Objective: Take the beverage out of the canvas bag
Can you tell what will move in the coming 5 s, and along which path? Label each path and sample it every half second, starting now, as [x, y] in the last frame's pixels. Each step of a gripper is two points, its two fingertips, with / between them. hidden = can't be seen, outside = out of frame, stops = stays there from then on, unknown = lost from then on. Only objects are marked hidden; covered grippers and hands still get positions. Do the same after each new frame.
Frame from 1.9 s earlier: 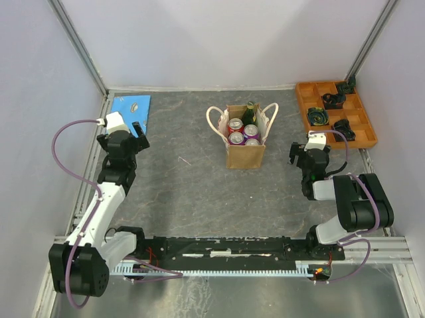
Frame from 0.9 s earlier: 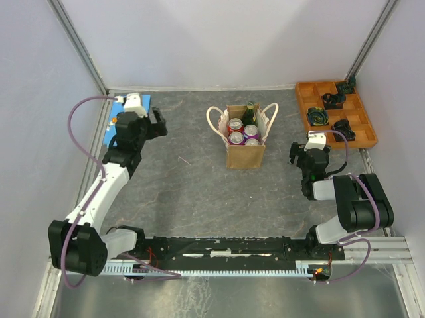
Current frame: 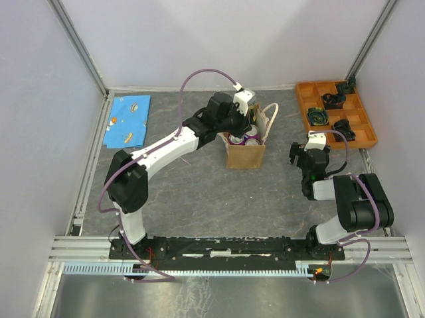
robot's left gripper: [251, 128]/[251, 128] [242, 148]/[242, 148] [232, 142]/[244, 151] [232, 137]/[250, 148] [234, 136]/[251, 147] [246, 133]/[262, 149] [249, 138]/[263, 154] [252, 121]/[265, 132] [247, 129]/[261, 141] [246, 136]/[261, 147] [249, 138]/[264, 149]

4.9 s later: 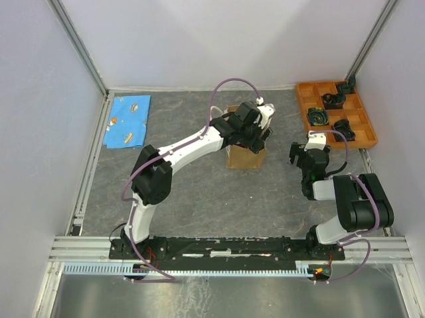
red soda can: hidden hidden hidden hidden hidden hidden [250, 150] [250, 150] [250, 144] [241, 128] [205, 110]
robot's left gripper: [249, 138]/[263, 149] [250, 139]/[264, 150] [249, 139]/[261, 148] [247, 139]/[261, 150] [247, 142]/[260, 153] [249, 145]/[259, 153] [248, 142]/[259, 151] [247, 143]/[257, 152] [249, 136]/[260, 146] [243, 120]/[255, 130] [209, 92]/[224, 101]

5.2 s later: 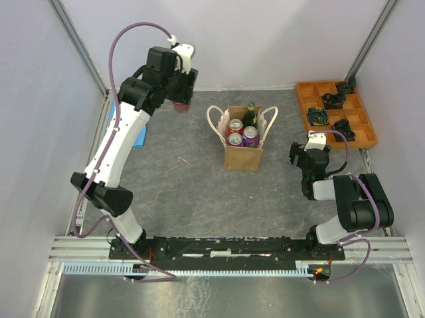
red soda can: [181, 101] [184, 120] [193, 128] [195, 128] [195, 128] [195, 128] [195, 128] hidden [195, 128] [195, 128] hidden
robot's left gripper: [177, 89]/[193, 95] [180, 111]/[194, 114] [188, 121]/[202, 122] [190, 119]/[204, 121] [186, 114]/[205, 116] [184, 88]/[204, 92] [234, 113]/[250, 125] [227, 123]/[246, 135] [228, 134]/[246, 145] [229, 138]/[245, 149] [230, 140]/[244, 149]

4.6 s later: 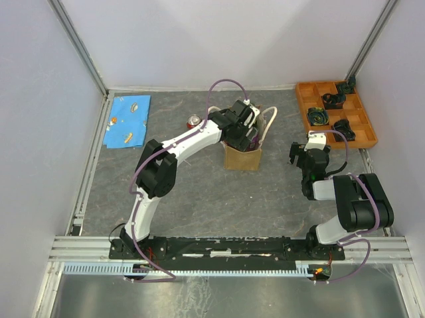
purple soda can: hidden hidden [231, 123] [199, 103] [160, 125] [167, 127] [172, 129] stops
robot's left gripper: [229, 139]/[244, 149] [231, 141]/[244, 149] [233, 110]/[248, 120] [170, 79]/[191, 85] [152, 123]/[169, 124] [162, 126]/[178, 126] [164, 124]/[179, 124] [159, 120]/[180, 120] [182, 84]/[205, 89] [240, 116]/[256, 130] [244, 124]/[257, 139]

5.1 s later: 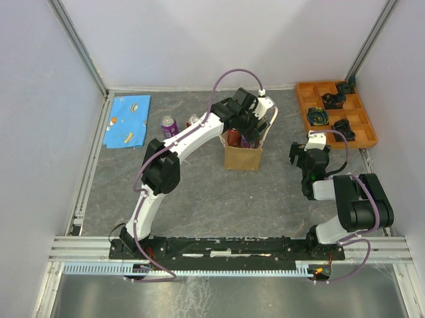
purple soda can: [249, 140] [249, 140] [249, 140] [249, 140] [249, 140] hidden hidden [251, 137] [245, 110] [211, 99] [191, 134]
robot's left gripper: [244, 125]/[257, 140] [245, 124]/[257, 140] [246, 126]/[258, 142] [248, 126]/[259, 143] [247, 127]/[259, 144] [247, 131]/[258, 147] [248, 134]/[257, 147] [247, 135]/[256, 147] [250, 94]/[263, 108] [179, 73]/[199, 83] [182, 122]/[198, 130]

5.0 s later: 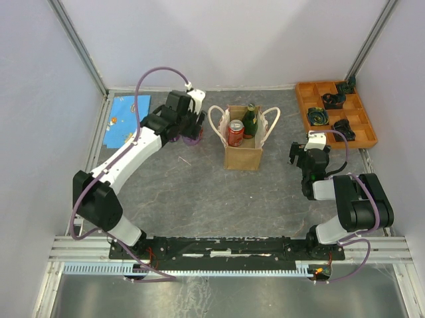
purple soda can: [191, 134] [193, 144] stops
robot's left gripper: [182, 123]/[198, 131] [185, 136]/[200, 142] [189, 138]/[203, 144] [185, 133]/[205, 140] [181, 111]/[203, 118] [202, 74]/[225, 87] [243, 113]/[257, 127] [237, 119]/[252, 133] [228, 116]/[243, 129] [229, 124]/[243, 136] [230, 125]/[243, 137]

